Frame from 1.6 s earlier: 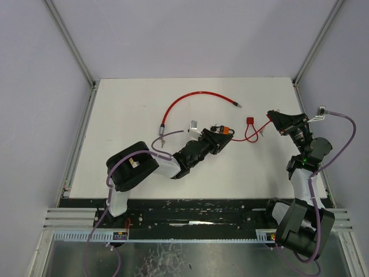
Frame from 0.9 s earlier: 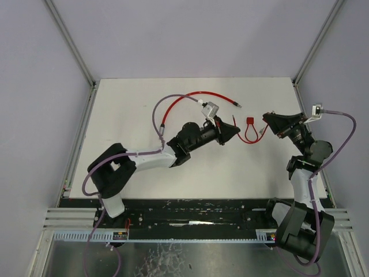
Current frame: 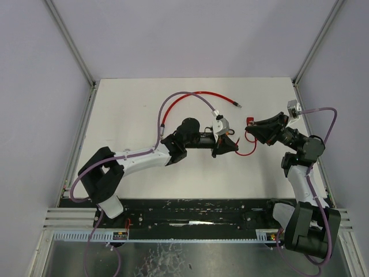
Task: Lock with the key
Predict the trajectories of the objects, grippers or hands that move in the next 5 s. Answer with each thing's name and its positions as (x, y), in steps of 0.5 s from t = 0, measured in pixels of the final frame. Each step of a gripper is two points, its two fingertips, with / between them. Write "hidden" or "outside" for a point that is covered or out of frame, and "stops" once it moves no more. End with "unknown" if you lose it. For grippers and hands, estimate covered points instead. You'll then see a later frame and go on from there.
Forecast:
red cable padlock: (248, 139) (255, 138) (254, 137) (248, 139) (250, 141) (246, 142) (222, 132) (217, 139) (221, 153) stops
small silver key: (251, 123) (255, 120) (258, 116) (260, 115) (260, 115) (256, 117) hidden hidden (231, 157) stops
robot's left gripper: (240, 149)/(240, 149) (239, 150)/(239, 150) (209, 122)/(214, 129) (243, 128)/(247, 139) (259, 129)/(261, 133) (263, 131)/(263, 131) (225, 127)/(225, 127) (222, 155)/(222, 155) (223, 158)/(223, 158) stops
robot's right gripper: (246, 127)/(247, 124) (246, 128)/(247, 124) (253, 119)/(255, 117) (254, 118)/(256, 117) (254, 118)/(255, 117) (252, 119)/(254, 117) (248, 133)/(256, 114) (237, 163)/(238, 146) (232, 163)/(232, 155) (229, 159)/(229, 155) (230, 155)/(230, 155)

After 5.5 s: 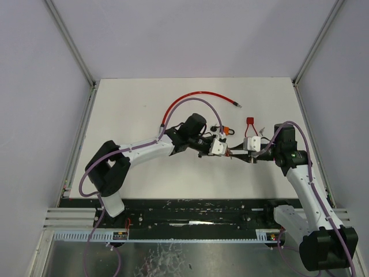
red cable padlock: (222, 152) (221, 145) (222, 139) (223, 140) (223, 140) (223, 139) (223, 139) (223, 139) (223, 136) (223, 133) (225, 135)
small silver key: (232, 155) (230, 146) (235, 134) (236, 132) (236, 131) (236, 130) (236, 129) (237, 129) (237, 124) (235, 119) (238, 123)
robot's left gripper: (224, 156)/(224, 156) (225, 148)/(225, 148) (231, 143)/(231, 143) (234, 142)/(234, 142) (235, 141)/(235, 141) (235, 140)/(235, 140) (236, 141)/(236, 141) (236, 141)/(236, 141) (232, 134)/(232, 134) (234, 131)/(234, 131) (237, 135)/(237, 135)
robot's right gripper: (229, 156)/(230, 150) (234, 145)/(240, 128) (231, 141)/(237, 128) (227, 138)/(232, 131) (228, 136)/(231, 131) (229, 133)/(231, 130) (228, 133)/(231, 129) (239, 129)/(248, 120) (237, 135)/(239, 131) (231, 137)/(236, 132) (233, 131)/(237, 126)

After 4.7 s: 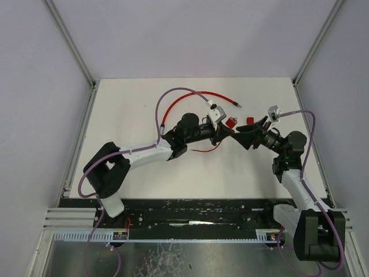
red cable padlock: (223, 133) (227, 137) (229, 139) (233, 139) (246, 131) (248, 127) (249, 129) (249, 129) (250, 130) (250, 129) (247, 129)
small silver key: (235, 119) (240, 125) hidden (247, 123) (256, 117) (261, 111) (263, 113) (264, 114) (264, 116) stops
robot's left gripper: (234, 131)/(234, 131) (239, 138)/(239, 138) (243, 140)/(243, 140) (242, 136)/(245, 142) (229, 134)/(234, 145) (218, 137)/(220, 139) (220, 148)/(221, 143) (223, 143)/(224, 139) (226, 140)/(227, 137) (226, 137)/(226, 135) (225, 134)/(225, 134)
robot's right gripper: (232, 134)/(236, 128) (233, 130)/(237, 126) (233, 129)/(236, 126) (236, 127)/(238, 125) (248, 121)/(250, 119) (252, 112)/(254, 110) (254, 114)/(256, 112) (254, 115)/(257, 114) stops

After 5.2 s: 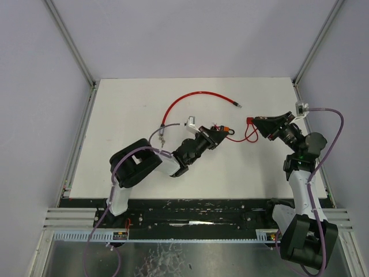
red cable padlock: (245, 129) (250, 128) (249, 136) (247, 139) (246, 139) (245, 140) (244, 140) (246, 137) (248, 137) (246, 134) (243, 131)
small silver key: (262, 118) (262, 115) hidden hidden hidden hidden hidden (245, 120) (246, 119) (244, 117) (243, 115)
robot's left gripper: (227, 132)/(227, 132) (240, 123)/(240, 123) (243, 148)/(243, 148) (245, 153)/(245, 153) (244, 149)/(244, 149) (245, 149)/(245, 149) (243, 148)/(243, 148) (245, 146)/(245, 146) (247, 143)/(247, 143) (251, 142)/(251, 142) (246, 134)/(246, 134)
robot's right gripper: (253, 119)/(255, 118) (253, 118)/(255, 116) (246, 121)/(247, 120) (240, 124)/(241, 123) (237, 125)/(238, 123) (236, 126)/(237, 124) (235, 126)/(236, 124) (234, 124)/(236, 122) (235, 122)/(237, 119) (235, 122)/(237, 120) (235, 119)/(237, 116)

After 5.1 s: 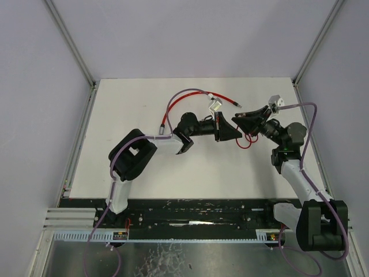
red cable padlock: (243, 130) (240, 131) (237, 132) (234, 133) (236, 128) (239, 123) (238, 127) (236, 132) (236, 134) stops
small silver key: (243, 115) (241, 117) (239, 119) (237, 122) (241, 119) (246, 117) (247, 123) (247, 131) (247, 133) stops
robot's left gripper: (242, 132)/(242, 132) (231, 132)/(231, 132) (231, 135)/(231, 135) (236, 138)/(236, 138) (235, 131)/(235, 131) (235, 127)/(235, 127) (231, 128)/(231, 128) (232, 133)/(232, 133) (232, 135)/(232, 135) stops
robot's right gripper: (232, 119)/(235, 116) (227, 123)/(229, 119) (228, 127)/(230, 124) (230, 127)/(232, 124) (235, 131)/(240, 124) (241, 138)/(250, 121) (249, 143)/(260, 126) (251, 130)/(257, 124) (251, 130)/(255, 127) (249, 133)/(251, 131) (247, 135)/(247, 135)

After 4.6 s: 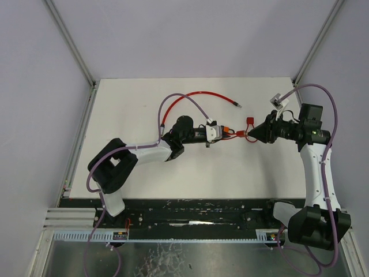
red cable padlock: (236, 134) (235, 137) (236, 138) (237, 139) stops
small silver key: (247, 134) (246, 136) (246, 137) (248, 137) (248, 138) (248, 140) (249, 141) (249, 143) (249, 143) (250, 141) (250, 140)
robot's left gripper: (232, 135)/(232, 135) (232, 137)/(232, 137) (231, 142)/(231, 142) stops
robot's right gripper: (248, 134)/(250, 132) (247, 136)/(247, 136) (247, 145)/(247, 145) (249, 140)/(249, 140) (246, 139)/(246, 139) (247, 141)/(247, 140) (249, 144)/(250, 137) (249, 145)/(249, 142) (248, 145)/(248, 145) (251, 141)/(250, 139) (250, 143)/(250, 143)

